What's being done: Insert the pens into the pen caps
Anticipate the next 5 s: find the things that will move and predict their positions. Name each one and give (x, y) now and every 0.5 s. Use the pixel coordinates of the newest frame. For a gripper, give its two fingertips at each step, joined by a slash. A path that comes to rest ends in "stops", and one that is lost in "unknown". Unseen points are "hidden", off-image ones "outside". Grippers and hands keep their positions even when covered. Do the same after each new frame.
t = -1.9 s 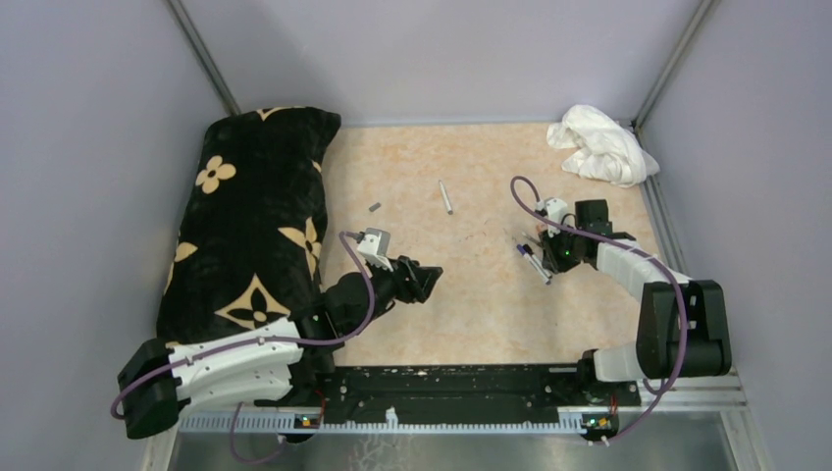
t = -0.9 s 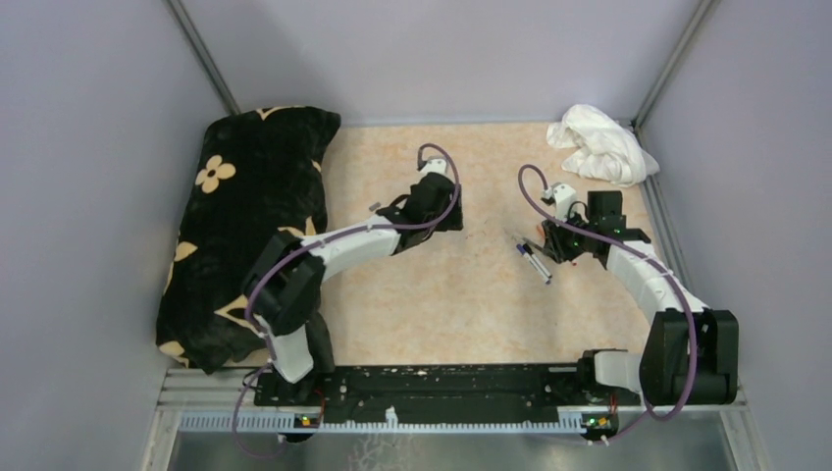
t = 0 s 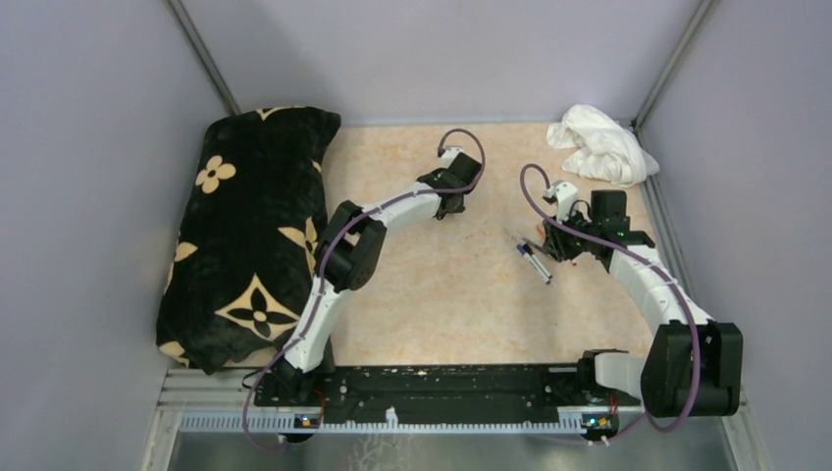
white pen: hidden hidden hidden hidden hidden (478, 258) (495, 251) (504, 250) (507, 252) (507, 256) (507, 260)
robot's left gripper: (441, 203)/(452, 203) (442, 209)/(442, 209) (428, 278)/(429, 279) (427, 277)/(434, 279) (434, 279)/(434, 279) (476, 259)/(476, 259) (496, 257)/(496, 257) (504, 255)/(504, 255) (504, 256)/(512, 260) (494, 281)/(505, 292) (512, 280)/(518, 286)
robot's right gripper: (543, 248)/(550, 243) (543, 246)/(550, 241) (541, 245)/(548, 240) (540, 245)/(547, 240) (534, 245)/(541, 240) (508, 260)/(513, 249) (505, 248)/(508, 242) (501, 245)/(504, 242) (500, 247)/(500, 247) (500, 259)/(500, 259) (499, 262)/(499, 261)

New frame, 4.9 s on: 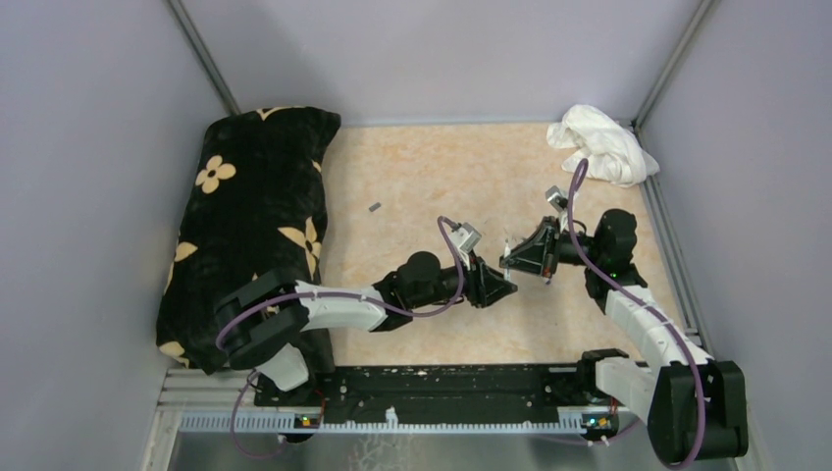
robot's left gripper: (510, 279)/(517, 287) (516, 276)/(517, 277) (524, 265)/(525, 267) (524, 261)/(526, 262) (520, 258)/(526, 263) (452, 253)/(470, 270) (390, 194)/(419, 204) (367, 185)/(385, 192) (366, 199)/(378, 205) (371, 204)/(377, 207) (379, 218)/(379, 218)

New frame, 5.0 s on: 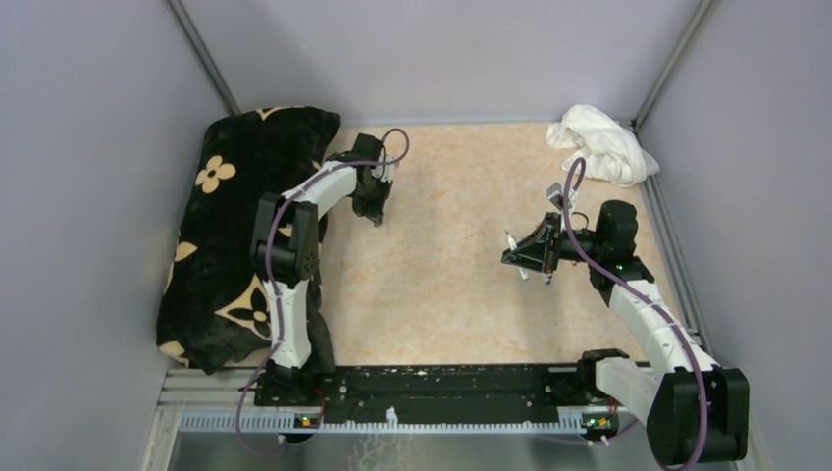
white pen: (516, 255) (516, 260) (511, 265) (508, 267) stops
small grey pen cap: (377, 223) (431, 233) (471, 230) (483, 229) (490, 232) (494, 236) (497, 239) (499, 242) (499, 245) (497, 249) (497, 251)
robot's left gripper: (380, 221)/(380, 221) (434, 233)/(434, 233) (473, 231)/(473, 231) (485, 231)/(485, 231) (491, 231)/(491, 231) (495, 235)/(495, 235) (498, 238)/(498, 238) (503, 242)/(503, 242) (498, 250)/(506, 252) (468, 256)/(496, 265) (464, 231)/(485, 242)
robot's right gripper: (503, 256)/(503, 255) (502, 261)/(502, 260) (497, 269)/(497, 268) (494, 271)/(494, 270) (493, 269)/(493, 268) (493, 267)/(493, 266) (492, 265)/(493, 264) (494, 265)/(494, 264) (494, 269)/(494, 268) (494, 273)/(494, 272) (494, 276)/(494, 275)

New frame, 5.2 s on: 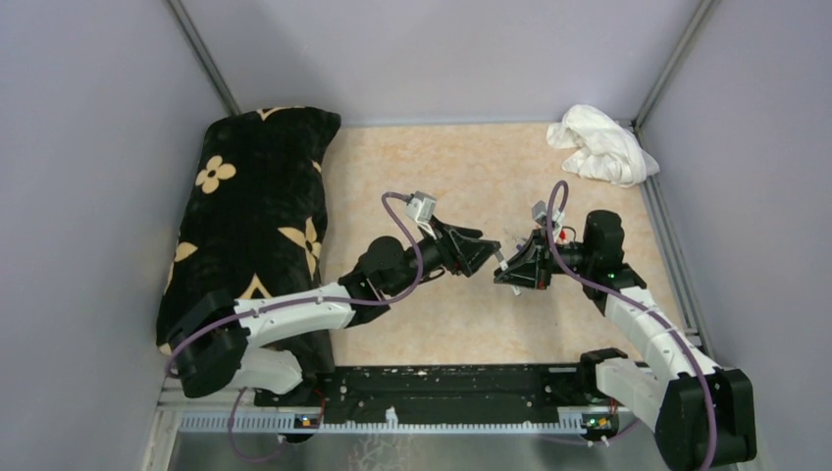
white pen: (507, 272) (508, 272) (508, 273) (511, 276) (515, 278) (514, 285) (514, 291) (515, 296) (514, 298) (517, 301) (521, 302)
small grey pen cap: (497, 252) (500, 255) (501, 256) (506, 257) (512, 258) (513, 264) (515, 269) (517, 275) (515, 275) (517, 279) (519, 283)
robot's left gripper: (481, 232)/(499, 243) (498, 244)/(508, 251) (502, 249)/(507, 252) (508, 254)/(509, 255) (516, 256)/(517, 257) (514, 266)/(515, 267) (521, 270)/(522, 271) (518, 278)/(519, 279) (516, 278)/(518, 280) (518, 284)/(519, 286) (518, 287)/(519, 288)
robot's right gripper: (494, 277)/(494, 276) (494, 277)/(494, 276) (494, 277)/(494, 276) (496, 278)/(496, 276) (499, 278)/(499, 277) (497, 287)/(497, 287) (500, 290)/(500, 289) (503, 295)/(504, 294) (500, 295)/(500, 295) (504, 299)/(504, 298) (508, 300)/(509, 299)

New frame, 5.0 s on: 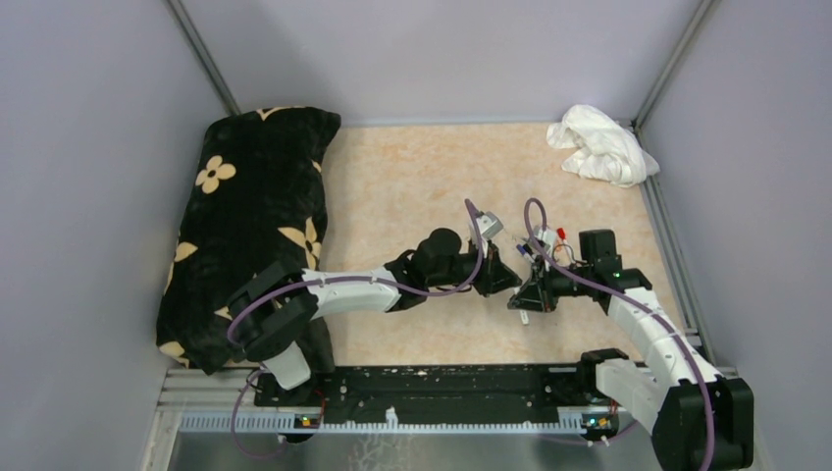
white pen: (521, 302) (525, 306) (528, 310) (530, 314) (532, 313) (535, 318) (530, 312) (522, 295) (521, 273) (518, 255) (515, 258)
small grey pen cap: (519, 284) (519, 287) (519, 290) (517, 294) (521, 292) (527, 298) (520, 297) (510, 292) (504, 298) (493, 314) (484, 332)
robot's left gripper: (518, 287)/(519, 288) (522, 294)/(524, 296) (518, 296)/(519, 297) (519, 300)/(520, 301) (521, 296)/(522, 297) (529, 303)/(531, 303) (518, 301)/(520, 301) (513, 291)/(518, 293) (498, 301)/(507, 306) (464, 318)/(476, 333) (471, 272)/(484, 291)
robot's right gripper: (508, 300)/(509, 299) (514, 307)/(514, 306) (515, 307)/(515, 307) (518, 311)/(518, 311) (516, 309)/(517, 309) (524, 315)/(525, 315) (513, 314)/(514, 314) (509, 288)/(509, 287) (508, 275)/(508, 274) (506, 252)/(506, 251) (503, 259)/(503, 258)

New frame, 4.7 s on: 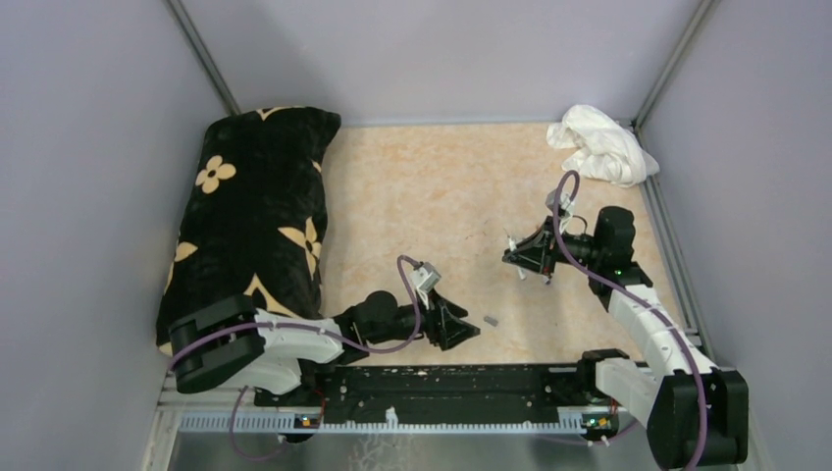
small grey pen cap: (490, 320) (480, 338) (470, 354) stops
robot's left gripper: (468, 312)/(480, 330) (472, 271)/(481, 285) (454, 363)/(454, 363) (461, 375)/(461, 375) (462, 349)/(462, 349) (457, 318)/(464, 323) (472, 284)/(487, 299) (510, 262)/(522, 272) (520, 264)/(527, 270) stops

